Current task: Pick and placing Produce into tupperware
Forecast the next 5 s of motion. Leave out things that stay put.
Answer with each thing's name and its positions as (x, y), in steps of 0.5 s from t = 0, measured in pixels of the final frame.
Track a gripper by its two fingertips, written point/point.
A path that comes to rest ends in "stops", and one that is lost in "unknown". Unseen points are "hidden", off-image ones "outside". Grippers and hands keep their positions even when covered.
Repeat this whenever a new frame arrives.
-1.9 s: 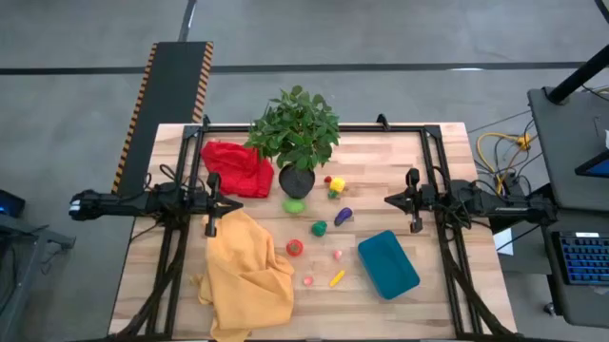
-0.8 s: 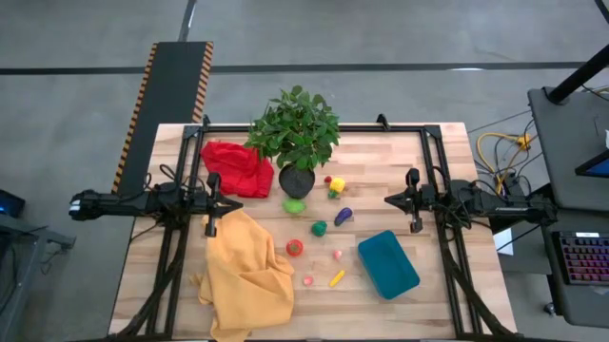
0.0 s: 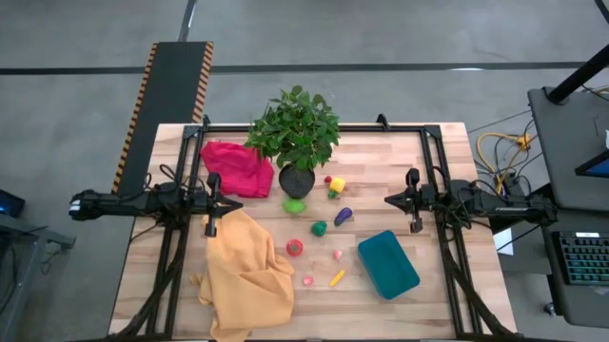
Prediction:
robot's left gripper: (243, 207)/(243, 207) (243, 207)/(243, 207) (243, 207)/(243, 207) (243, 207)/(243, 207) (243, 207)/(243, 207) (243, 207)/(243, 207) (240, 194)/(240, 194) (245, 186)/(246, 194) (266, 185)/(267, 194) stops
robot's right gripper: (385, 199)/(385, 199) (385, 199)/(385, 199) (385, 199)/(385, 199) (385, 199)/(385, 199) (385, 199)/(385, 199) (386, 198)/(386, 198) (392, 192)/(392, 191) (392, 192)/(391, 179) (367, 199)/(365, 184) (352, 203)/(350, 189) (348, 199)/(347, 187)

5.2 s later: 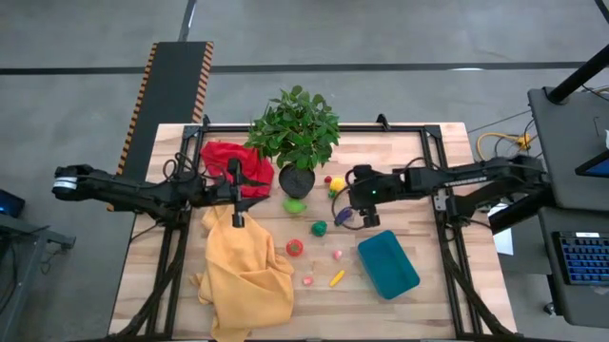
purple toy eggplant: (344, 216) (344, 216) (344, 216) (344, 216) (343, 216) (343, 216) (342, 215) (349, 218) (358, 223) (369, 226) (378, 231)
robot's right gripper: (348, 207)/(346, 195) (343, 213)/(339, 197) (345, 221)/(340, 205) (347, 224)/(342, 209) (346, 222)/(342, 211) (345, 220)/(343, 212) (347, 218)/(344, 211) (344, 225)/(341, 218) (355, 226)/(352, 218) (375, 227)/(374, 218) (385, 238)/(385, 229)

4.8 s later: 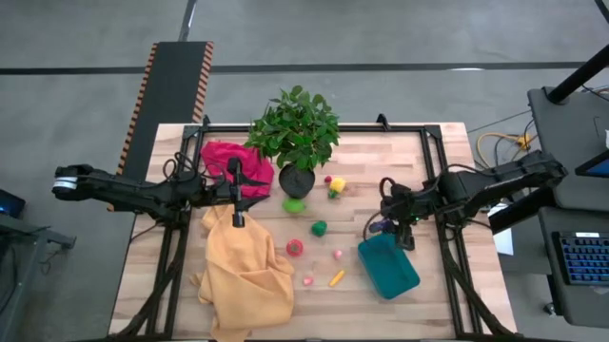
purple toy eggplant: (378, 226) (379, 238) hidden hidden hidden hidden (383, 249) (383, 249) (383, 249) (383, 249) hidden
robot's right gripper: (383, 231)/(383, 223) (386, 245)/(385, 237) (384, 251)/(384, 242) (385, 252)/(384, 244) (384, 253)/(383, 243) (384, 254)/(383, 243) (379, 254)/(376, 243) (364, 233)/(363, 221) (362, 233)/(360, 221) (359, 225)/(359, 213) (350, 253)/(346, 241)

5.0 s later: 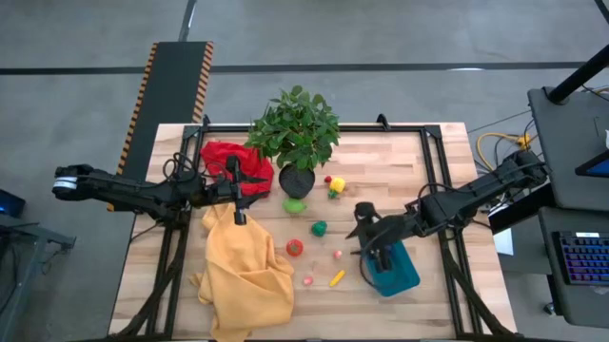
robot's left gripper: (268, 180)/(269, 190) (269, 179)/(270, 189) (276, 184)/(277, 194) (271, 210)/(270, 219) (267, 219)/(267, 229) stops
robot's right gripper: (350, 253)/(346, 241) (344, 262)/(339, 249) (342, 264)/(337, 252) (343, 263)/(338, 251) (343, 263)/(338, 251) (346, 265)/(339, 251) (344, 269)/(337, 254) (344, 268)/(336, 254) (341, 272)/(334, 258) (339, 277)/(333, 264) (342, 280)/(335, 267)

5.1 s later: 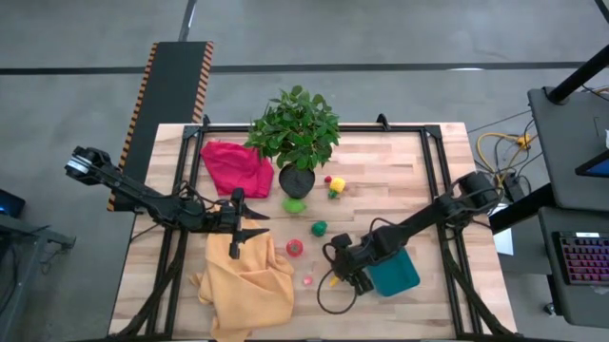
yellow toy corn: (337, 278) (337, 279) (337, 280) (338, 281) (340, 277) (350, 253) (375, 240) (383, 237) stops
robot's right gripper: (342, 280)/(336, 267) (342, 281)/(337, 270) (342, 283)/(340, 277) (342, 281)/(342, 280) (341, 277)/(340, 275) (357, 252)/(357, 250) (381, 241)/(380, 240) (389, 239)/(389, 238) stops

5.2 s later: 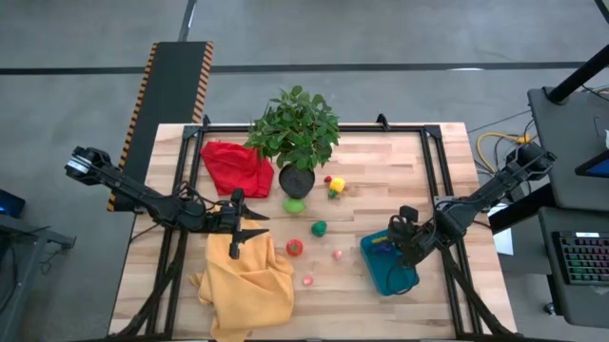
robot's right gripper: (387, 243)/(387, 239) (375, 255)/(375, 248) (365, 267)/(361, 252) (359, 255)/(357, 241) (357, 252)/(356, 237) (342, 256)/(341, 242) (337, 262)/(335, 248) (337, 260)/(335, 247) (338, 261)/(336, 249) (337, 257)/(336, 252) (336, 256)/(335, 253)

